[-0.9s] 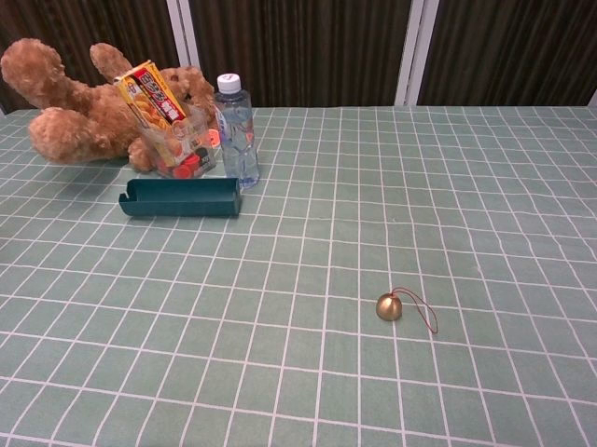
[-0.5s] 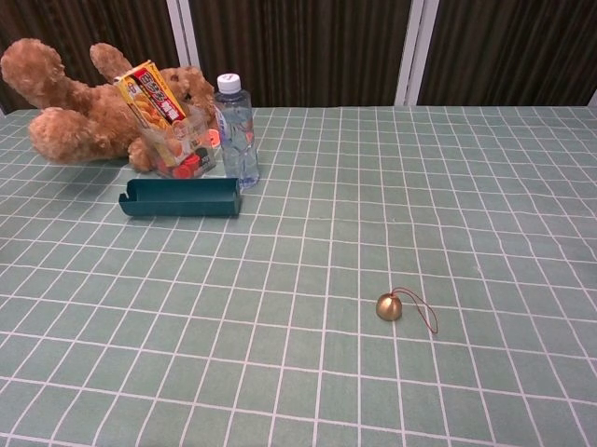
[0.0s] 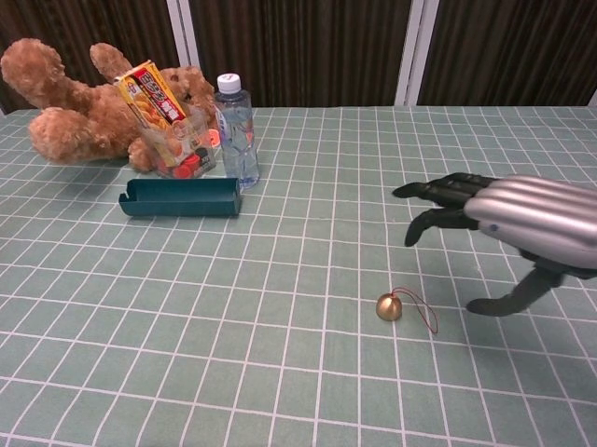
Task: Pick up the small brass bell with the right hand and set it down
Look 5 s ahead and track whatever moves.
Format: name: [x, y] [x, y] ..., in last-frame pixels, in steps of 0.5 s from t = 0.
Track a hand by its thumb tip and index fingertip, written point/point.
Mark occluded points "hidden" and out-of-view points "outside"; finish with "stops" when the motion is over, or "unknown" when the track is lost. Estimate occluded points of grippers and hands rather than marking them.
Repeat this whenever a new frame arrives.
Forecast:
small brass bell with red cord: [389, 307] [389, 307] [389, 307] [388, 307] [387, 307] [373, 299] [354, 283] [349, 271] [355, 284] [360, 299] [364, 305]
five-fingered robot hand: [469, 306]/[409, 244] [413, 305]/[393, 283] [401, 304]/[387, 288] [395, 300]/[388, 289] [392, 295]/[390, 289] [377, 285]/[377, 280] [366, 267]/[364, 262] [366, 256]/[365, 251] [358, 271]/[357, 266] [351, 287]/[351, 282] [356, 292]/[353, 288]

